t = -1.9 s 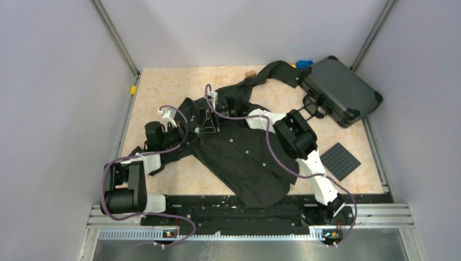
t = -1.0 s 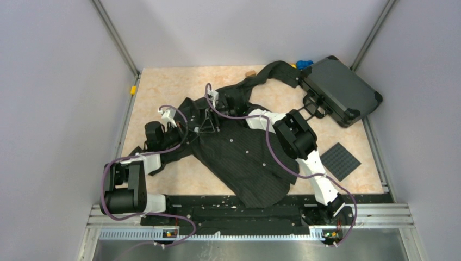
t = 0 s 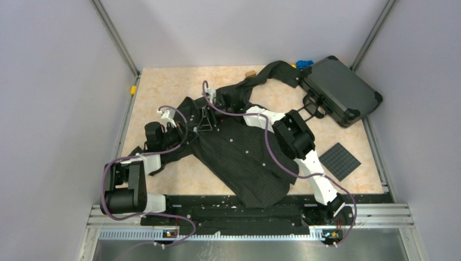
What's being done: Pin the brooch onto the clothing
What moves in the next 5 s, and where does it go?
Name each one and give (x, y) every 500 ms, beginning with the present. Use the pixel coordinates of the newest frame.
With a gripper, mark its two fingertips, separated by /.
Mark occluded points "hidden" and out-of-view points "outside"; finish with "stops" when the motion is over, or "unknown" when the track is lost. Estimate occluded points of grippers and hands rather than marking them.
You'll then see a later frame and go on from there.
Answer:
dark pinstriped shirt: (232, 141) (232, 141) (232, 141) (234, 141) (238, 141) (243, 142) stops
round blue brooch: (195, 129) (198, 132) (199, 132) (200, 129) (204, 126) (208, 126) (209, 128) (211, 128) (211, 129) (211, 130) (212, 133)
robot's left gripper: (199, 133)/(199, 133) (200, 135)/(200, 135) (200, 136)/(200, 136) (201, 133)/(201, 133) (205, 127)/(205, 127) (209, 130)/(209, 130) (210, 131)/(210, 131) (212, 132)/(212, 132) (212, 132)/(212, 132) (212, 134)/(212, 134) (214, 137)/(214, 137)
robot's right gripper: (197, 131)/(201, 126) (201, 130)/(207, 125) (203, 127)/(209, 122) (214, 129)/(219, 123) (218, 126)/(223, 117) (219, 133)/(222, 123) (212, 128)/(213, 119) (213, 132)/(213, 124) (212, 132)/(212, 128) (212, 134)/(212, 133) (214, 137)/(214, 137)

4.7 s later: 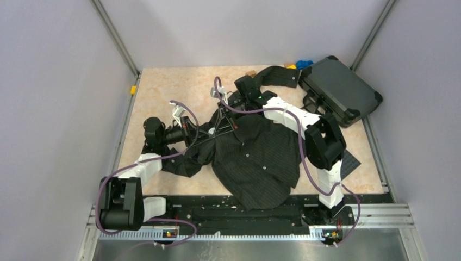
dark pinstriped shirt: (246, 143) (246, 143) (246, 143) (246, 143) (246, 143) (246, 143) (246, 143) (246, 143) (244, 143) (231, 136) (220, 130)
round blue brooch: (212, 131) (213, 134) (213, 134) (213, 133) (212, 132) (212, 129) (209, 131) (209, 131) (208, 129) (197, 123) (186, 118)
robot's left gripper: (213, 135)/(213, 135) (214, 138)/(214, 138) (214, 138)/(214, 138) (214, 137)/(214, 137) (213, 135)/(213, 135) (212, 130)/(213, 131) (188, 121)/(204, 122) (180, 141)/(195, 133) (193, 142)/(193, 142) (169, 101)/(169, 101) (156, 96)/(168, 87)
robot's right gripper: (213, 136)/(213, 135) (214, 138)/(214, 138) (214, 139)/(214, 139) (214, 137)/(213, 137) (214, 135)/(214, 134) (218, 136)/(220, 128) (230, 120)/(239, 106) (256, 122)/(272, 116) (265, 130)/(281, 126) (267, 136)/(284, 133) (265, 138)/(283, 135)

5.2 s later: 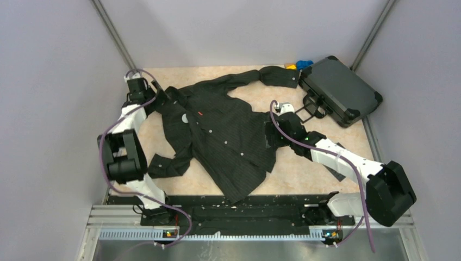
round blue brooch: (185, 118) (185, 118) (184, 119) (181, 122) (181, 130) (183, 139) (182, 140) (182, 140) (185, 133) (186, 129) (185, 129)
robot's left gripper: (155, 107)/(168, 97) (181, 144)/(195, 135) (176, 150)/(186, 141) (178, 150)/(178, 150) (158, 155)/(158, 155) (143, 159)/(143, 159) (145, 141)/(152, 133) (167, 130)/(173, 124) (170, 126)/(172, 124) (170, 119)/(174, 114) (156, 106)/(170, 96)
robot's right gripper: (267, 138)/(285, 136) (273, 136)/(288, 136) (271, 141)/(282, 141) (277, 141)/(278, 141) (290, 139)/(290, 139) (291, 139)/(294, 139) (277, 130)/(292, 130) (257, 112)/(267, 110) (257, 111)/(257, 111) (261, 103)/(265, 103) (268, 96)/(283, 96)

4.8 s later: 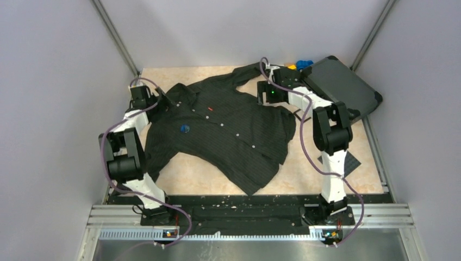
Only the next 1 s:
robot's left gripper: (162, 114)/(174, 103) (137, 99)/(156, 88) (131, 113)/(153, 105)
robot's right gripper: (258, 102)/(272, 100) (305, 93)/(323, 96) (322, 98)/(342, 100)

